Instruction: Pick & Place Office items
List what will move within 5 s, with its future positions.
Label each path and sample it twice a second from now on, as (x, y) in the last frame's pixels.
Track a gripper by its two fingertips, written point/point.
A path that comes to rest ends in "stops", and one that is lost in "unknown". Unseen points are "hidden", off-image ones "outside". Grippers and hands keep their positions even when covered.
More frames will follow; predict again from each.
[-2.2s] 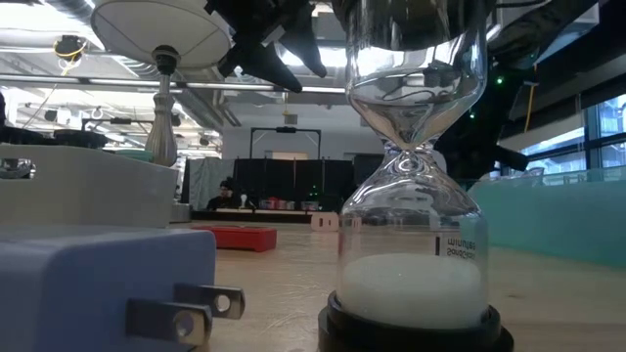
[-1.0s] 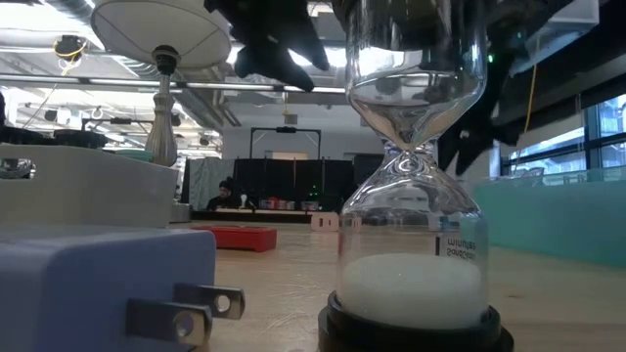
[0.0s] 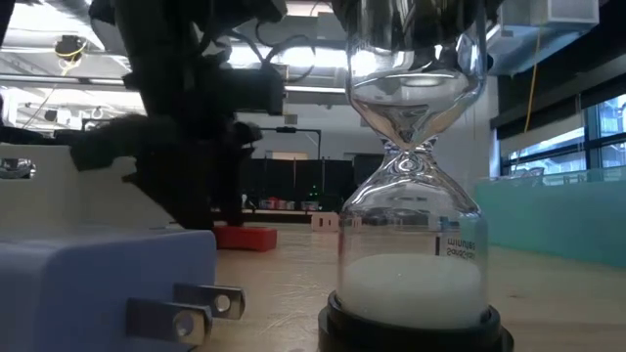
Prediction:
red rectangular box: (233, 238) (245, 238) (315, 119) (351, 37) (352, 31) (349, 40) (349, 43) (354, 34) (354, 35) (362, 24) (364, 23)
robot's left gripper: (237, 233)/(212, 251) (229, 250)/(212, 261) (299, 110)/(305, 111) (325, 42)/(336, 42) (323, 45)/(334, 47) (316, 52)/(325, 56) (310, 62)/(319, 66) (322, 47)/(332, 50) (314, 54)/(323, 56) (330, 33)/(341, 35) (335, 34)/(346, 34)
robot's right gripper: (411, 71)/(425, 80) (411, 72)/(426, 80) (398, 55)/(412, 70) outside/(376, 22) outside/(356, 16) outside/(350, 26) outside/(351, 28) outside/(352, 27) outside/(354, 32) outside/(354, 32) (343, 2)/(352, 25)

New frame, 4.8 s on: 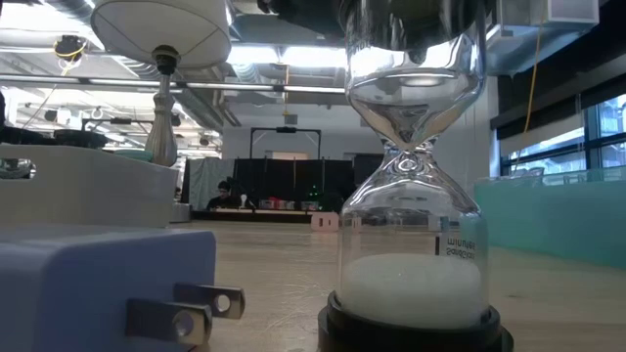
red rectangular box: (364, 22) (364, 23) (367, 41) (414, 75) (469, 103) (475, 136) (477, 167) (471, 189) (466, 206) (464, 217) (464, 217)
robot's left gripper: (335, 34)/(345, 34) (333, 33)/(344, 34) (339, 22)/(358, 16) (331, 18)/(354, 9) (328, 15)/(351, 6) (327, 15)/(350, 5) (324, 22)/(346, 14) stops
robot's right gripper: outside/(353, 30) (345, 6)/(349, 16) (351, 19)/(355, 28) (419, 69)/(424, 74) (469, 94)/(474, 96) (475, 123)/(480, 124) (473, 164)/(480, 166) (463, 168)/(469, 170) (464, 192)/(471, 193) stops

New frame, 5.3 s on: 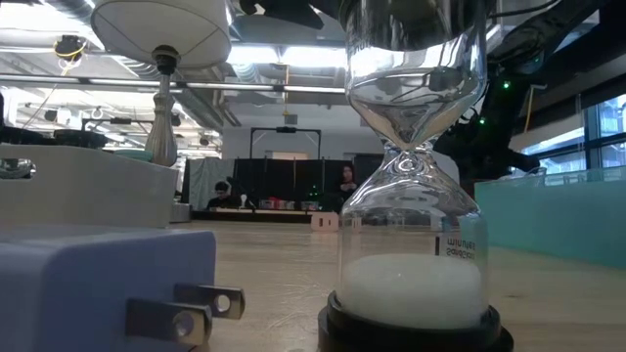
robot's left gripper: (323, 26)/(345, 19) (322, 28)/(344, 21) (322, 28)/(344, 21) (322, 54)/(347, 38) (312, 159)/(347, 147) (310, 202)/(345, 193) (309, 229)/(344, 226) (322, 228)/(343, 227) (376, 116)/(392, 97) outside outside
robot's right gripper: (463, 196)/(471, 197) (463, 195)/(472, 196) (457, 190)/(473, 192) (423, 131)/(439, 135) (394, 68)/(409, 78) (401, 73)/(414, 82) (404, 76)/(417, 84) (409, 77)/(421, 86) (416, 23)/(414, 39) outside outside

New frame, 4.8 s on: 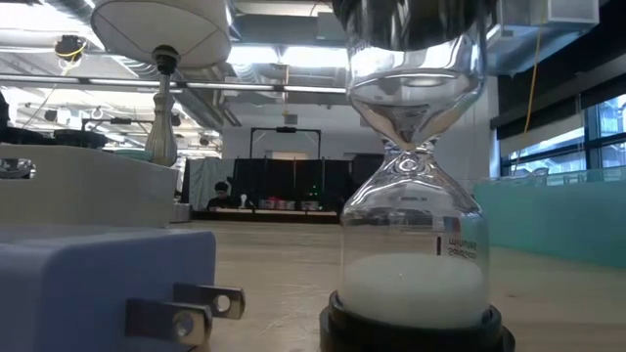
small pink plug adapter: hidden hidden hidden hidden hidden (585, 20) (623, 86) hidden hidden hidden hidden
robot's right gripper: outside outside outside outside outside outside/(608, 1) outside outside outside outside (611, 45)/(587, 89)

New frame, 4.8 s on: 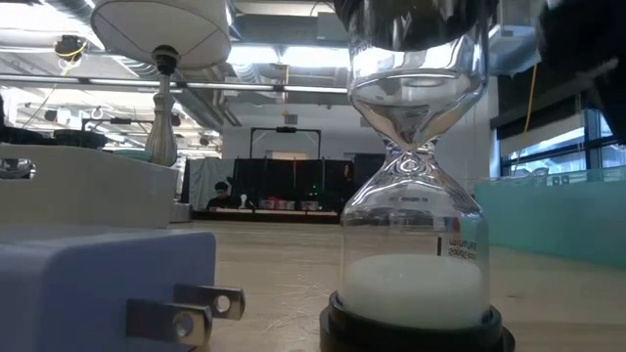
robot's left gripper: outside outside outside outside outside outside outside (156, 41)/(187, 3) outside outside outside
robot's right gripper: outside (560, 5)/(535, 50) (534, 15)/(514, 50) (510, 27)/(497, 54) (504, 36)/(489, 57) (513, 34)/(493, 57) (515, 35)/(492, 56) outside/(437, 15) outside outside outside

